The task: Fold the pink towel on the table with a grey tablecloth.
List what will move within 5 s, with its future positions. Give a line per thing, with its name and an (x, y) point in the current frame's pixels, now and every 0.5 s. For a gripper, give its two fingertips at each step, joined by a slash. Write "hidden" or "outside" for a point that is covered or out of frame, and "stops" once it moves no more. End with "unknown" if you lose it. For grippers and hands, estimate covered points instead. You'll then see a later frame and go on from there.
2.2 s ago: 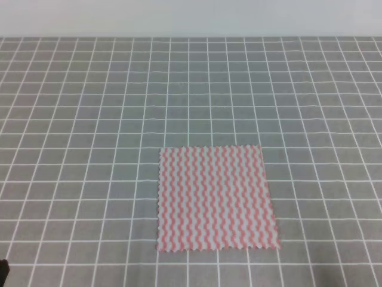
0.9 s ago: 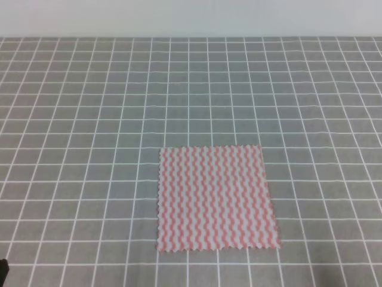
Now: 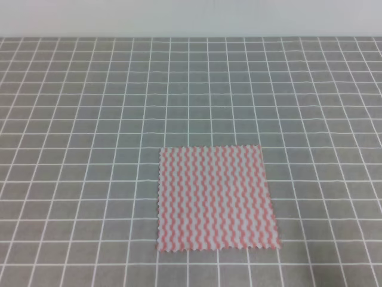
left gripper: outside outside outside (78, 215)/(79, 224) (125, 207)/(126, 217) (135, 206)/(135, 215) (135, 206)/(136, 216) (135, 206)/(135, 216) (134, 206)/(135, 216) (135, 207)/(135, 216) (141, 208)/(140, 216)
right gripper: outside outside outside (369, 228)/(365, 241) (303, 229)/(302, 240) (267, 218)/(268, 231) (266, 212)/(266, 236) (262, 210)/(261, 235) (260, 211)/(263, 237) (254, 199)/(259, 223) (247, 182)/(253, 204)

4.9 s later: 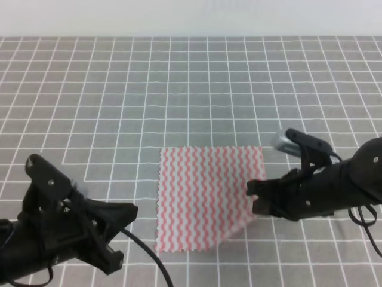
pink wavy-striped towel: (209, 196) (209, 186) (210, 183) (211, 182) (211, 181) (211, 182) (211, 182) (211, 181) (211, 180) (213, 177) (214, 174)
left gripper: (136, 207)/(135, 215) (158, 215)/(159, 221) (158, 215)/(168, 229) (158, 206)/(166, 223) (157, 207)/(165, 226) (158, 212)/(166, 229) (159, 213)/(166, 227) (160, 212)/(166, 222) (161, 206)/(165, 212) (163, 179)/(166, 186) (167, 169)/(170, 174)
right gripper: (248, 187)/(254, 209) (244, 166)/(251, 184) (241, 161)/(248, 180) (241, 160)/(248, 177) (241, 159)/(248, 176) (241, 159)/(248, 177) (241, 160)/(248, 177) (241, 159)/(248, 177) (241, 159)/(248, 176) (242, 157)/(250, 174) (246, 153)/(254, 171)

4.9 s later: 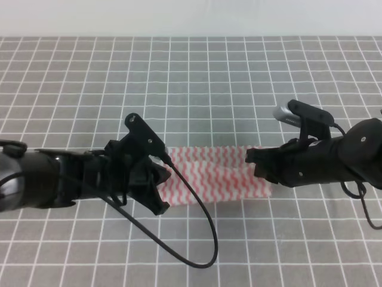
left gripper: (167, 170)/(170, 175) (166, 166)/(170, 171) (167, 161)/(171, 167) (169, 156)/(173, 162) (169, 155)/(173, 161) (169, 155)/(173, 161) (164, 153)/(173, 163) (161, 125)/(170, 129) (177, 143)/(184, 149) (177, 159)/(182, 165) (177, 159)/(182, 165)
right gripper: (247, 155)/(255, 172) (245, 147)/(253, 166) (245, 141)/(252, 161) (246, 139)/(253, 159) (248, 138)/(255, 158) (245, 141)/(252, 162) (244, 142)/(252, 163) (244, 142)/(252, 163) (244, 142)/(252, 163) (244, 141)/(252, 163) (245, 133)/(250, 155)

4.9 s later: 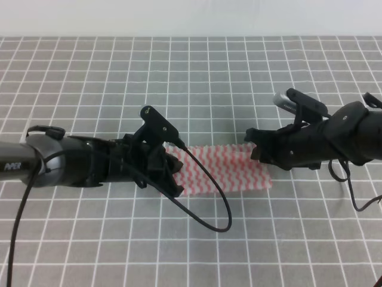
left gripper: (177, 159)/(182, 165) (177, 159)/(182, 165) (177, 159)/(182, 165) (176, 159)/(182, 165) (174, 155)/(179, 161) (172, 145)/(177, 151) (173, 147)/(179, 153) (177, 149)/(179, 161) (179, 160)/(180, 170) (180, 164)/(180, 173) (180, 164)/(180, 173)
right gripper: (246, 135)/(251, 156) (235, 123)/(239, 145) (234, 123)/(239, 146) (244, 122)/(252, 143) (241, 117)/(245, 138) (219, 140)/(224, 161) (217, 146)/(223, 168) (236, 133)/(246, 152) (238, 128)/(251, 145) (245, 136)/(250, 159) (244, 138)/(249, 163)

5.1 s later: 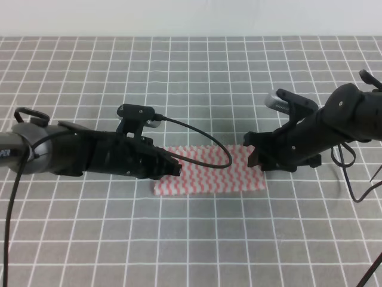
pink wavy-striped towel: (209, 170) (209, 170) (208, 170) (196, 169) (194, 169) (193, 169) (187, 169) (186, 170) (186, 170) (184, 171) (181, 171)
left gripper: (180, 164)/(180, 173) (180, 164)/(180, 173) (180, 164)/(180, 173) (180, 164)/(180, 173) (171, 154)/(169, 166) (168, 164)/(167, 175) (169, 164)/(167, 175) (169, 164)/(167, 175) (159, 158)/(157, 168) (162, 162)/(161, 172) (160, 160)/(159, 171)
right gripper: (244, 139)/(248, 164) (242, 143)/(247, 169) (240, 142)/(248, 168) (213, 128)/(215, 156) (208, 125)/(209, 153) (204, 126)/(206, 154) (183, 131)/(186, 156) (172, 141)/(176, 164) (171, 142)/(176, 166) (167, 141)/(170, 166) (159, 145)/(159, 168)

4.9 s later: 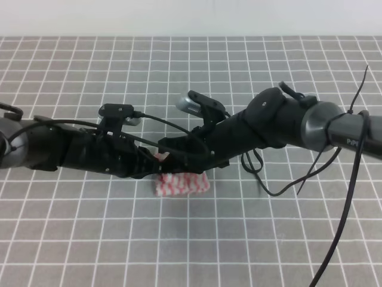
left gripper: (162, 162)/(161, 172) (154, 154)/(152, 164) (146, 146)/(144, 157) (161, 152)/(159, 161) (153, 152)/(151, 161) (158, 164)/(156, 173) (163, 175)/(161, 184) (166, 179)/(163, 188) (162, 162)/(159, 171) (161, 163)/(158, 172) (123, 135)/(128, 156)
right gripper: (159, 145)/(160, 167) (159, 144)/(157, 169) (159, 143)/(154, 170) (183, 135)/(182, 166) (191, 148)/(195, 180) (191, 149)/(196, 181) (192, 149)/(197, 182) (193, 149)/(199, 182) (188, 131)/(192, 158) (195, 125)/(199, 149) (215, 112)/(219, 133)

